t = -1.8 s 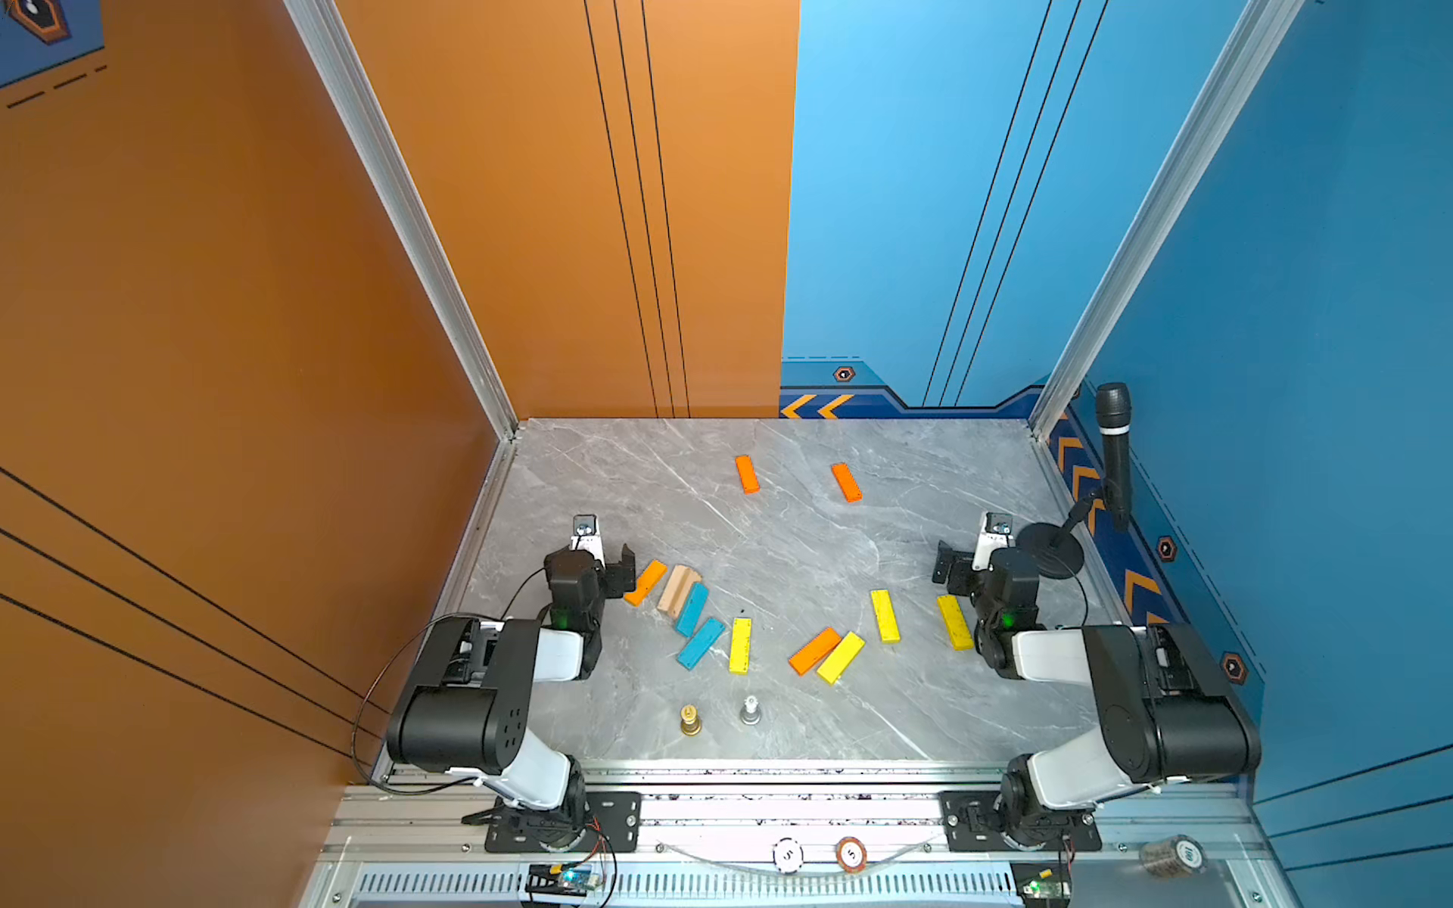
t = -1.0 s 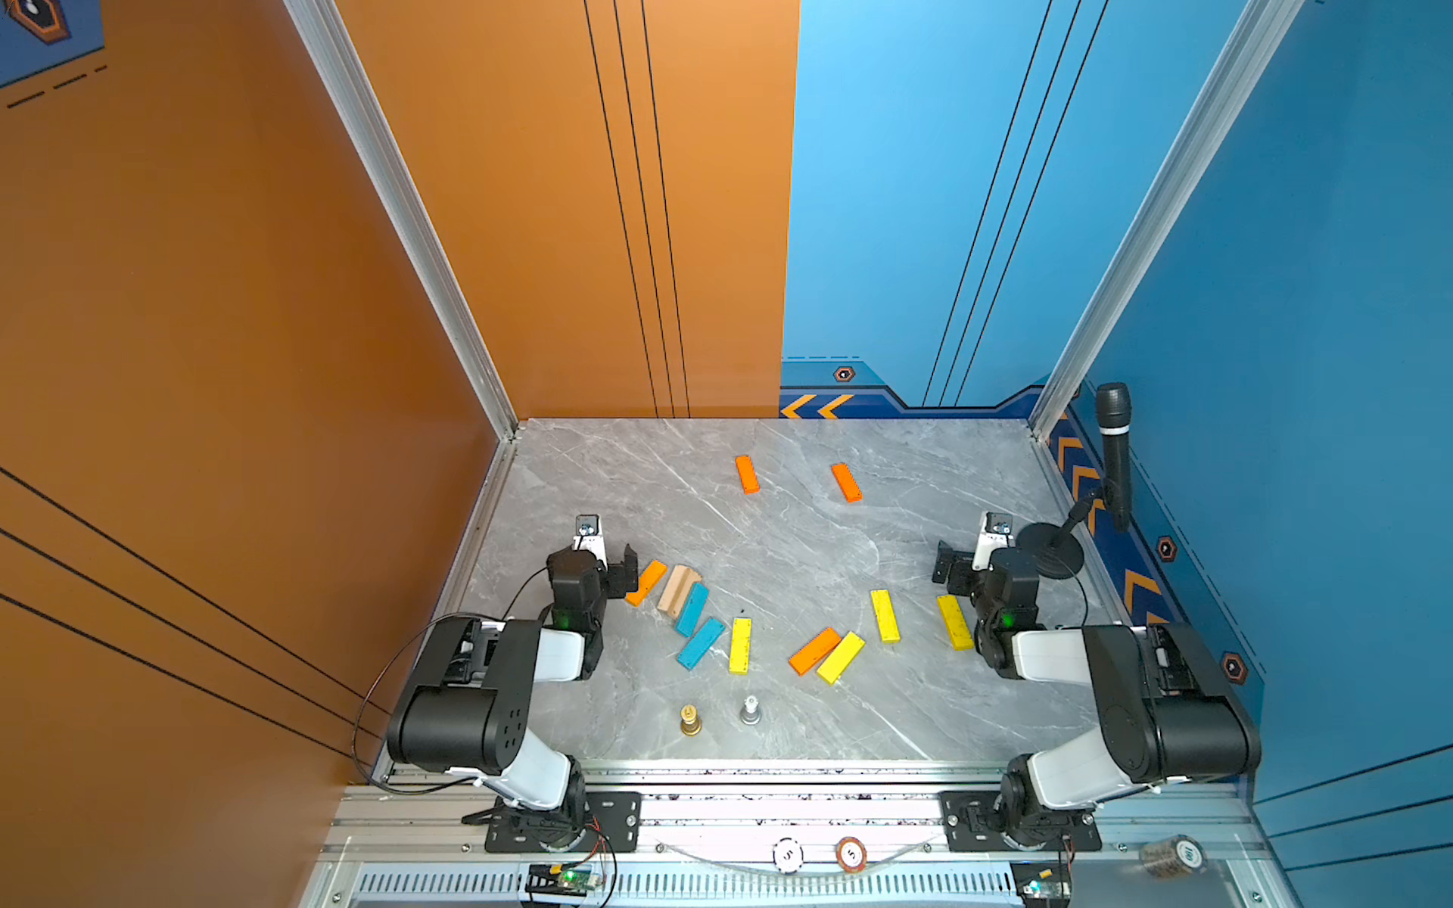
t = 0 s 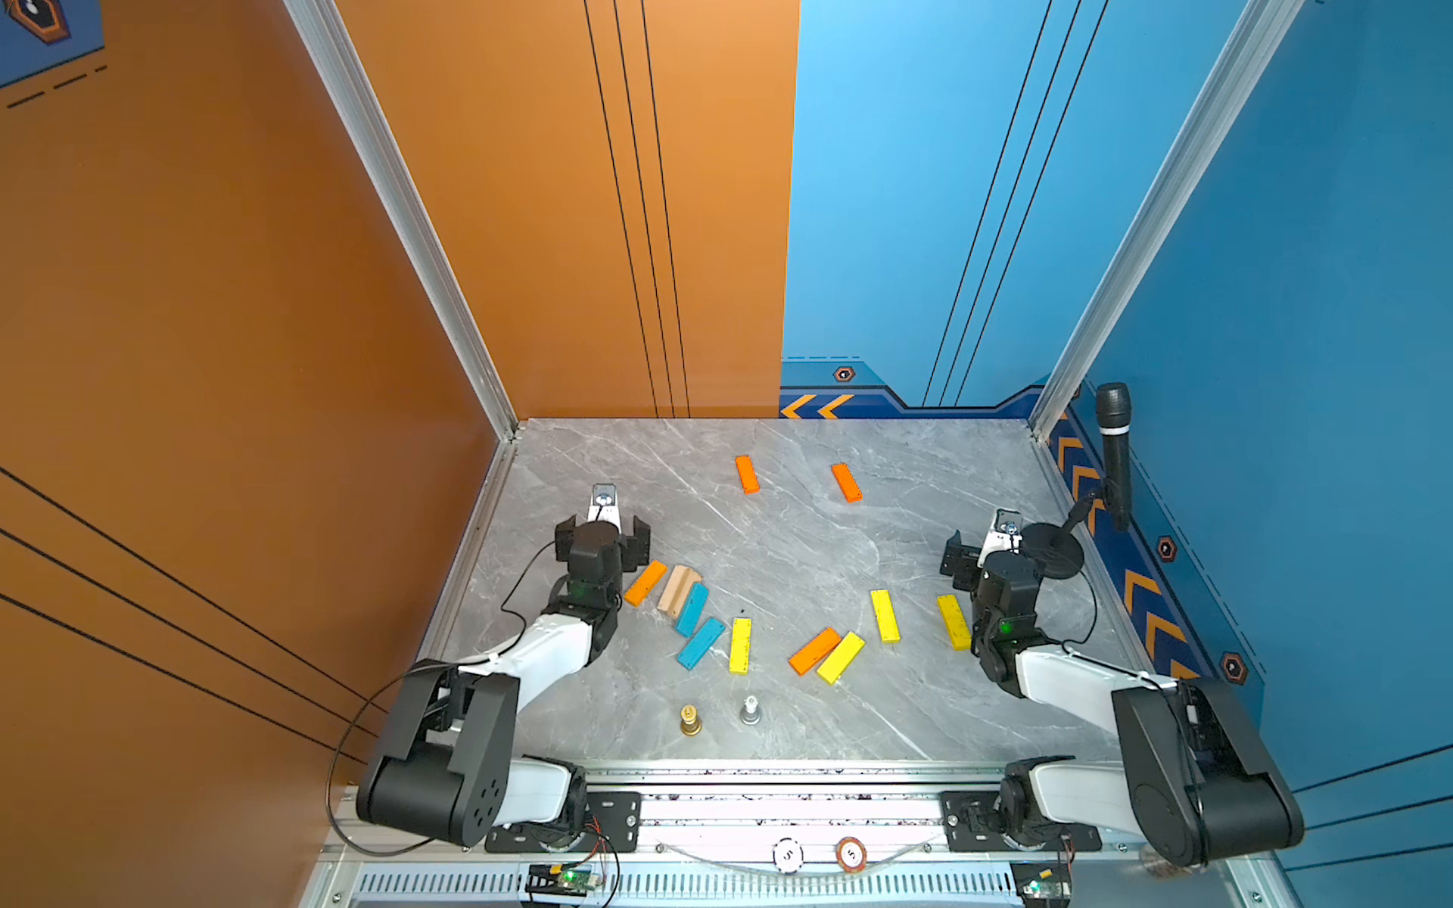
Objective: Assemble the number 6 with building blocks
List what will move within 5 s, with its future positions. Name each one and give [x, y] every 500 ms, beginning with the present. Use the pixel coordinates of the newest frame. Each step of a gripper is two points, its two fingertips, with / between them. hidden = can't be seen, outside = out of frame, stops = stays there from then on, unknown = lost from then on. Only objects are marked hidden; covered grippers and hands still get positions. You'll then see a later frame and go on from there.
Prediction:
plain wooden block: [683, 595] [683, 595] [683, 595] [683, 595] [697, 600] [706, 604] stops
robot's left gripper: [577, 519]/[633, 520] [615, 493]/[674, 497] [654, 546]/[707, 557] [668, 575]/[704, 581] [717, 595]/[747, 596] [710, 583]/[742, 583] [696, 579]/[730, 579] [737, 591]/[768, 590] [709, 586]/[739, 587] [669, 576]/[699, 578] [731, 597]/[761, 609]
robot's right gripper: [959, 534]/[1019, 545] [921, 511]/[981, 520] [864, 570]/[919, 569] [853, 582]/[902, 580] [874, 572]/[923, 576] [868, 551]/[916, 554] [832, 502]/[871, 500] [837, 491]/[874, 490] [834, 490]/[859, 489] [845, 494]/[857, 494] [868, 520]/[881, 521]

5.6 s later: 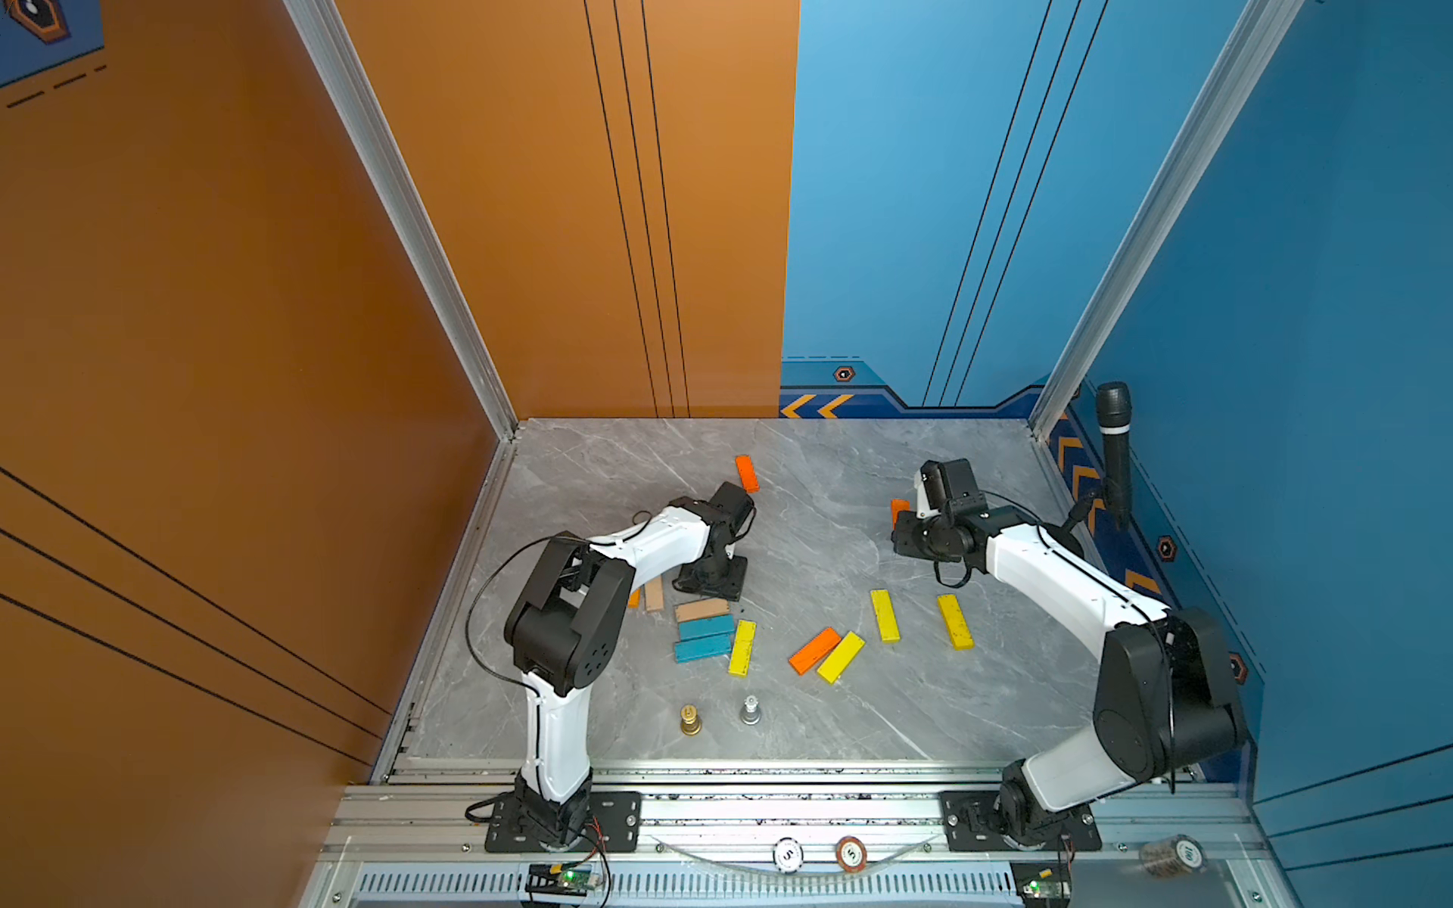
orange block: [901, 518] [860, 524] [820, 531] hidden hidden [863, 538] stops
yellow block: [885, 615] [885, 615] [885, 615] [885, 615] [885, 615] [885, 615] [883, 614] [898, 570] [907, 535] [897, 533] [894, 530]
robot's left gripper: [707, 593]/[734, 598] [657, 575]/[689, 574] [668, 557]/[704, 555] [684, 560]/[721, 559] [689, 561]/[728, 561] [695, 560]/[734, 560] [696, 553]/[735, 554] [705, 558]/[744, 560] [715, 564]/[753, 566] stops
robot's right gripper: [895, 537]/[908, 539] [865, 560]/[879, 560] [820, 546]/[833, 546] [852, 551]/[865, 551] [855, 543]/[888, 543] [878, 620]/[911, 618] [871, 626]/[891, 624] [887, 575]/[899, 579] [894, 531]/[901, 541] [888, 523]/[891, 533] [886, 506]/[889, 536]

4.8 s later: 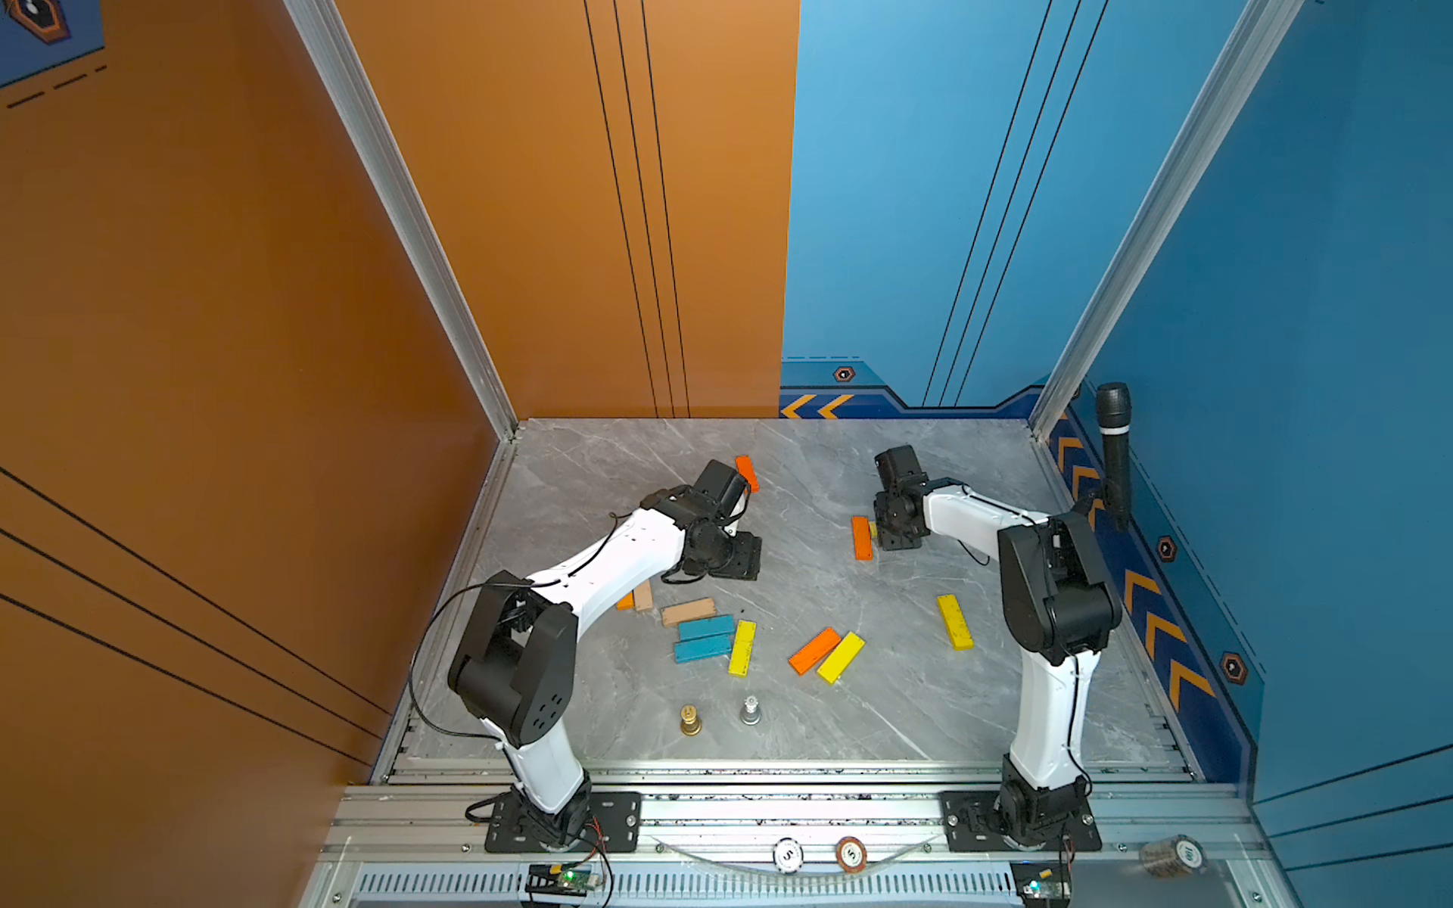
robot's left gripper: [720, 566]/[759, 570] [719, 566]/[759, 569] [728, 565]/[768, 571] [757, 560]/[796, 567] [711, 569]/[752, 573] stops
robot's right gripper: [885, 517]/[888, 537] [896, 469]/[908, 498] [915, 501]/[945, 511] [915, 532]/[945, 538] [869, 541]/[899, 542] [849, 542]/[875, 540] [851, 545]/[876, 543] stops

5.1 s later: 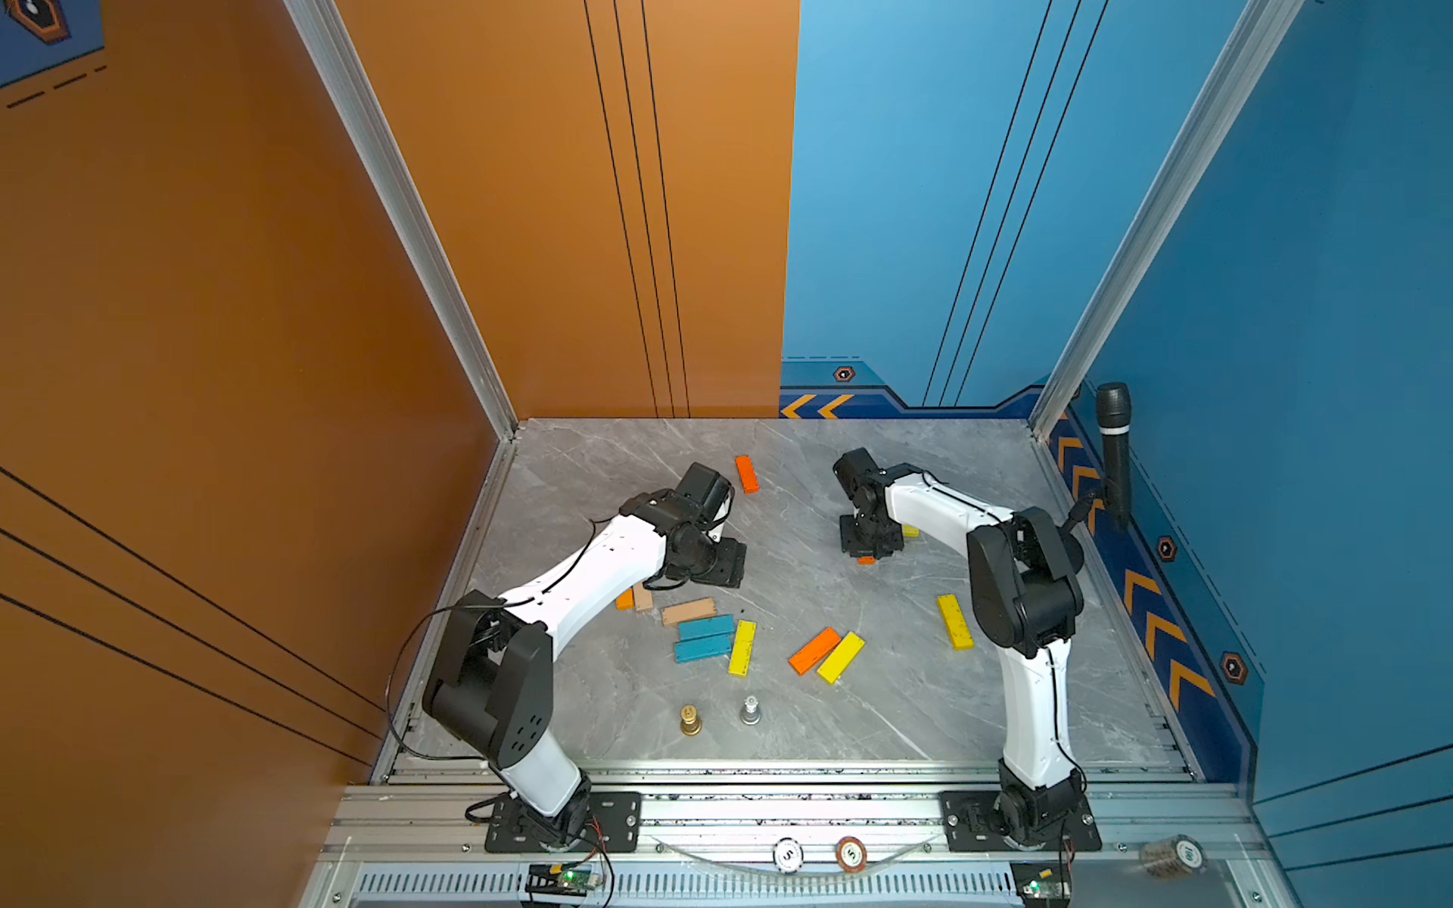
yellow block: [956, 622] [956, 622] [956, 622] [956, 622] [954, 623] [934, 624] [887, 608] [873, 600] stops
robot's right gripper: [858, 553]/[872, 553] [857, 553]/[875, 553] [877, 521]/[909, 522] [934, 609]/[971, 613] [935, 620]/[966, 625] [931, 625]/[945, 626] [875, 608]/[888, 608] [860, 604]/[873, 604] [863, 599]/[876, 599] stops

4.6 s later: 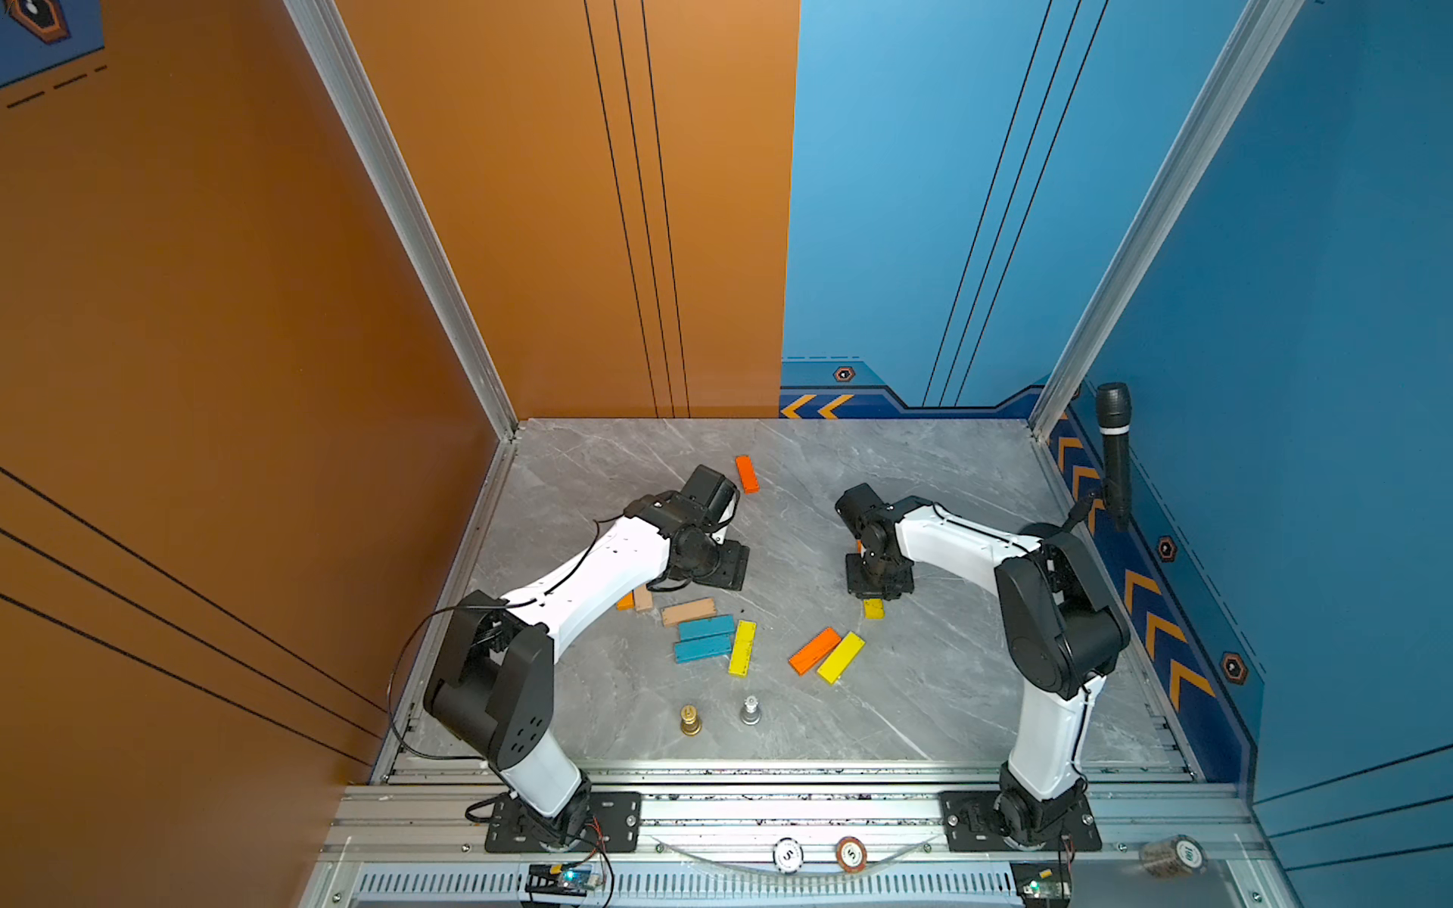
robot's left gripper: [703, 571]/[744, 578] [703, 571]/[744, 578] [703, 571]/[744, 578] [704, 571]/[744, 578] [704, 571]/[744, 578] [703, 571]/[744, 578] [701, 569]/[743, 576] [677, 550]/[730, 556] stops
robot's right gripper: [865, 595]/[878, 595] [865, 592]/[878, 592] [865, 592]/[878, 592] [865, 591]/[878, 591] [864, 589]/[877, 589] [858, 588]/[883, 588] [866, 543]/[905, 546] [853, 636]/[890, 645] [837, 656]/[868, 666] [829, 650]/[854, 658] [831, 655]/[853, 662]

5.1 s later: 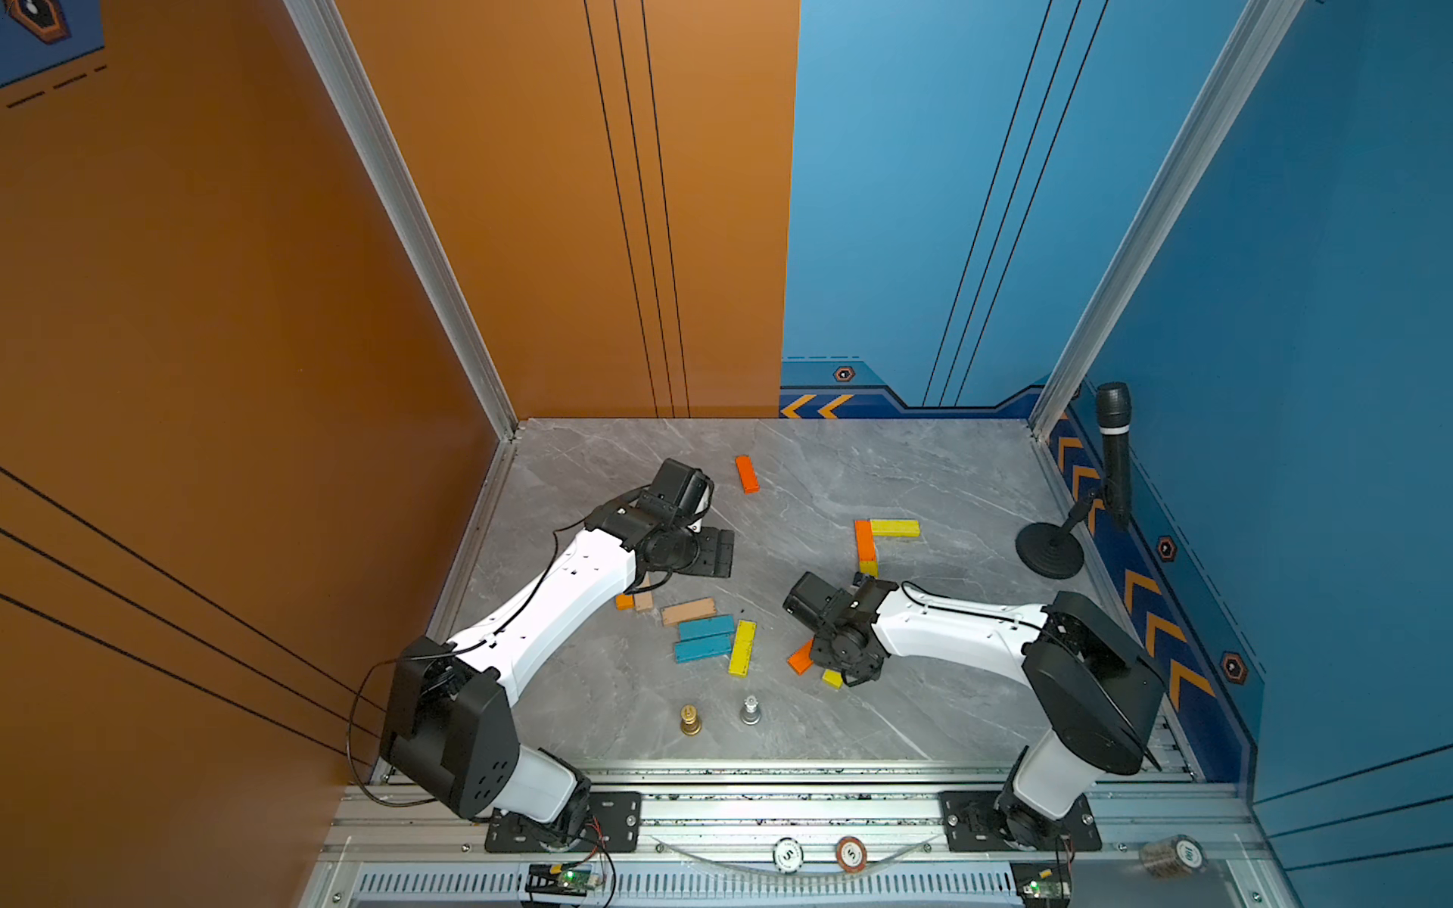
yellow block: [842, 661] [847, 663] [888, 590] [926, 572] [913, 570] stops
robot's right gripper: [830, 655]/[853, 663] [834, 657]/[851, 662] [875, 583]/[889, 593] [921, 568]/[930, 582] [909, 562]/[915, 577] [912, 563]/[917, 578] [910, 555]/[916, 584] [909, 530]/[931, 551] [910, 528]/[942, 536] [915, 573]/[959, 579] [914, 589]/[960, 594]

